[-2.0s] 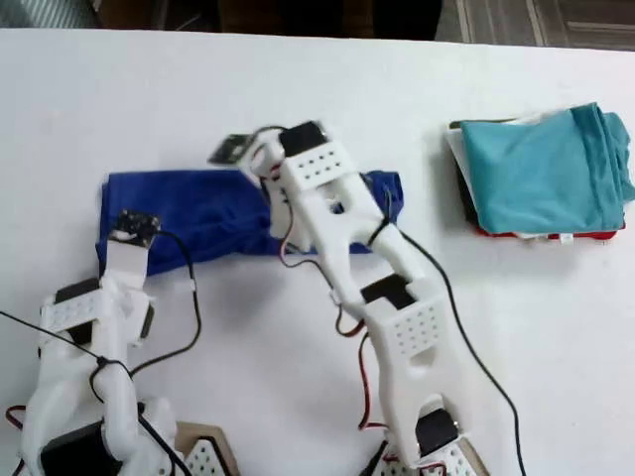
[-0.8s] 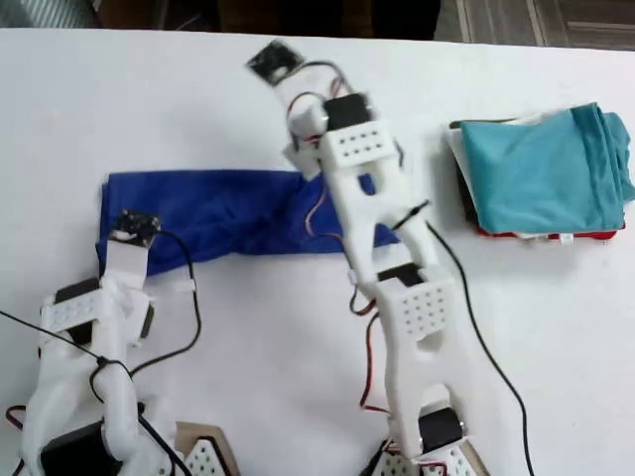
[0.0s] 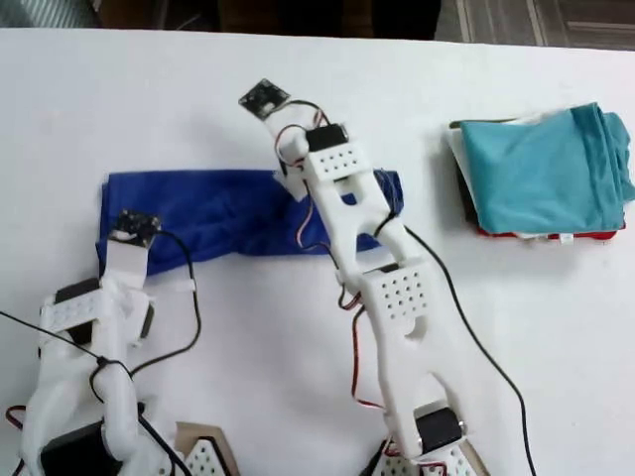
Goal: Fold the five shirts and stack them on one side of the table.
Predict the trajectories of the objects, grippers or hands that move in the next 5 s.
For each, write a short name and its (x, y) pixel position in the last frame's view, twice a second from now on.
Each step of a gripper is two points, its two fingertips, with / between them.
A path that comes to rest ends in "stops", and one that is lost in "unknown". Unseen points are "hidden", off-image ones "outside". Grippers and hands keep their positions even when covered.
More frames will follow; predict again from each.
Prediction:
right gripper: (297, 195)/(311, 185) (295, 192)/(307, 183) (296, 197)/(306, 189) (297, 202)/(306, 195) (299, 207)/(307, 200) (299, 209)/(307, 203) (312, 205)/(320, 199) (375, 190)/(383, 185) (368, 183)/(376, 178) (365, 192)/(373, 187) (378, 208)/(386, 203)

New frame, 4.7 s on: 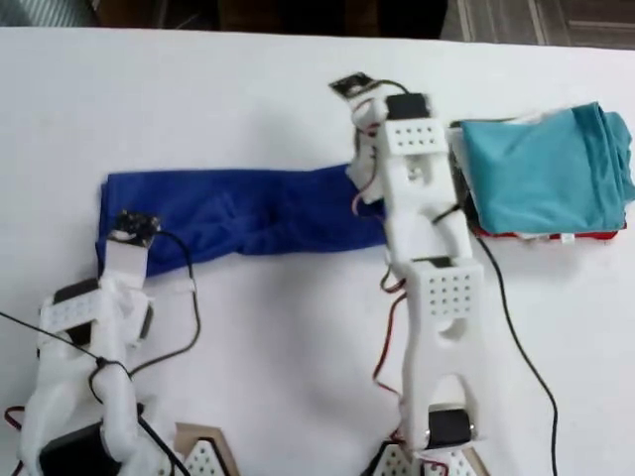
dark blue shirt: (246, 213) (245, 214) (245, 215) (245, 215) (245, 215) (245, 215) (245, 215) (245, 217) (243, 216) (239, 215) (228, 213)
left gripper: (125, 323)/(135, 324) (124, 322)/(134, 323) (124, 312)/(134, 313) (127, 271)/(137, 271) (121, 268)/(137, 270) (110, 230)/(132, 231) (107, 238)/(133, 240) (107, 248)/(132, 248) (94, 236)/(124, 231) (96, 227)/(120, 221) (101, 211)/(113, 209)
right gripper: (371, 203)/(379, 198) (382, 211)/(391, 206) (395, 231)/(404, 226) (413, 299)/(422, 295) (415, 322)/(424, 318) stops

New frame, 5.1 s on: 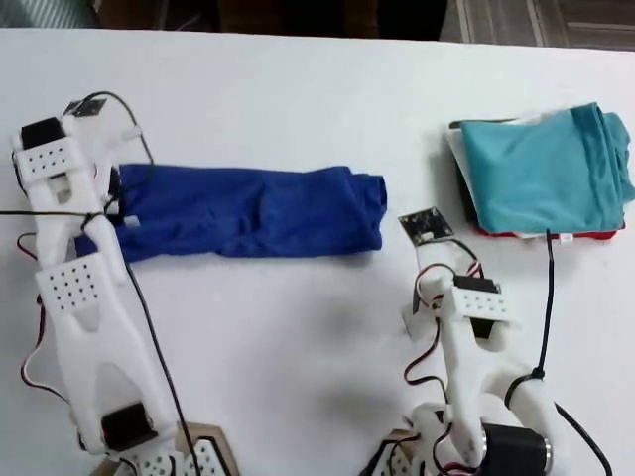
dark blue shirt: (226, 212) (174, 216) (192, 213) (228, 209) (257, 207) (255, 210) (251, 211) (238, 207) (238, 207) (239, 208) (244, 211)
left gripper: (102, 208)/(111, 206) (45, 204)/(54, 201) (111, 199)/(120, 198) (208, 194)/(216, 197) (278, 193)/(286, 198) (238, 205)/(245, 208) (200, 214)/(208, 217) (154, 214)/(164, 215) (60, 216)/(71, 214) outside outside
right gripper: (415, 326)/(424, 322) (415, 326)/(424, 322) (415, 327)/(424, 323) (415, 328)/(424, 324) (414, 325)/(423, 321) (411, 309)/(420, 305) (390, 285)/(401, 280) (310, 232)/(327, 221) (266, 210)/(288, 195) (232, 223)/(254, 205) (278, 217)/(300, 200)

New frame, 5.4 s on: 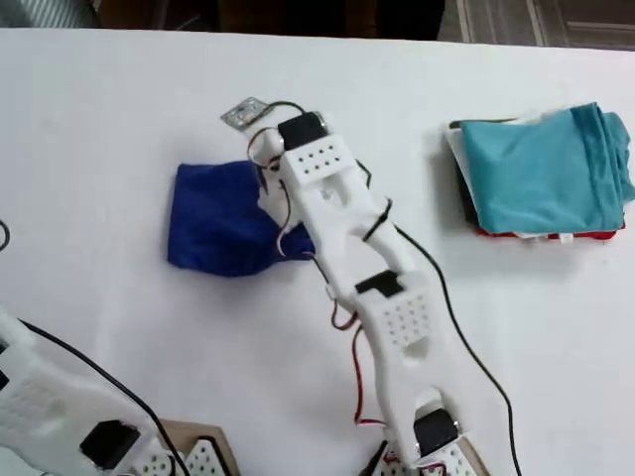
dark blue shirt: (244, 214) (244, 215) (244, 215) (245, 206) (252, 197) (252, 202) (256, 207) (311, 198) (398, 180) (486, 162) (527, 159)
right gripper: (289, 230)/(312, 212) (295, 248)/(317, 230) (302, 202)/(329, 189) (297, 190)/(324, 178) (297, 176)/(324, 163) (286, 198)/(311, 186) (293, 210)/(307, 203) (349, 201)/(359, 195) (437, 176)/(447, 171) (526, 152)/(535, 147) (572, 159)/(581, 154)

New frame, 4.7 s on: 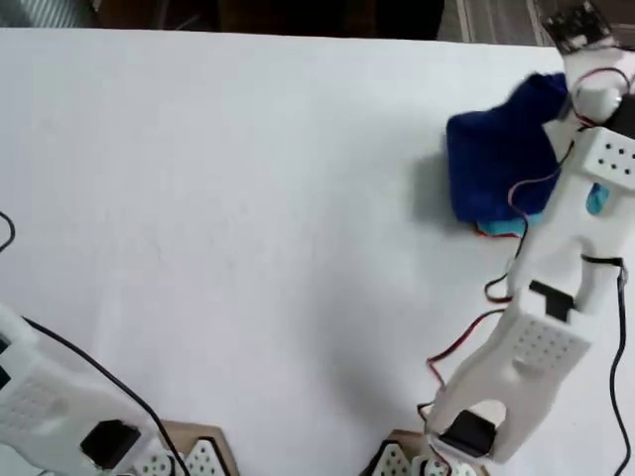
dark blue shirt: (521, 155) (530, 160) (537, 159) (537, 160) (535, 164) (538, 165) (542, 165) stops
right gripper: (562, 142)/(570, 137) (579, 164)/(588, 160) (592, 159)/(603, 156) (586, 145)/(604, 145) (575, 159)/(599, 160) (578, 166)/(600, 168) (587, 171)/(604, 174) (595, 175)/(608, 178) (545, 212)/(557, 213) (481, 258)/(491, 256) (417, 303)/(426, 300)

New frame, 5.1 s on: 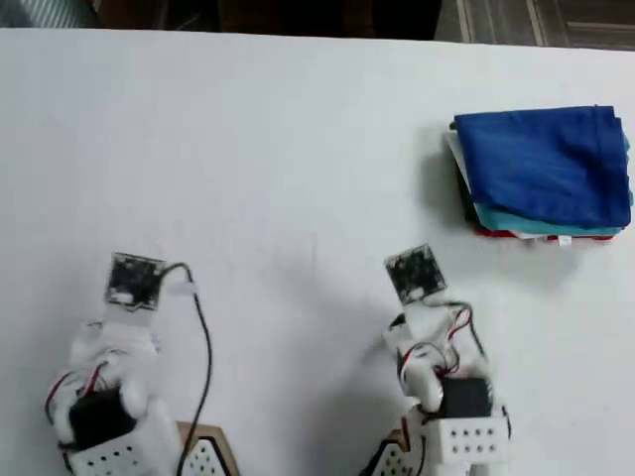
left gripper: (134, 306)/(144, 309) (141, 305)/(151, 307) (148, 304)/(158, 305) stops

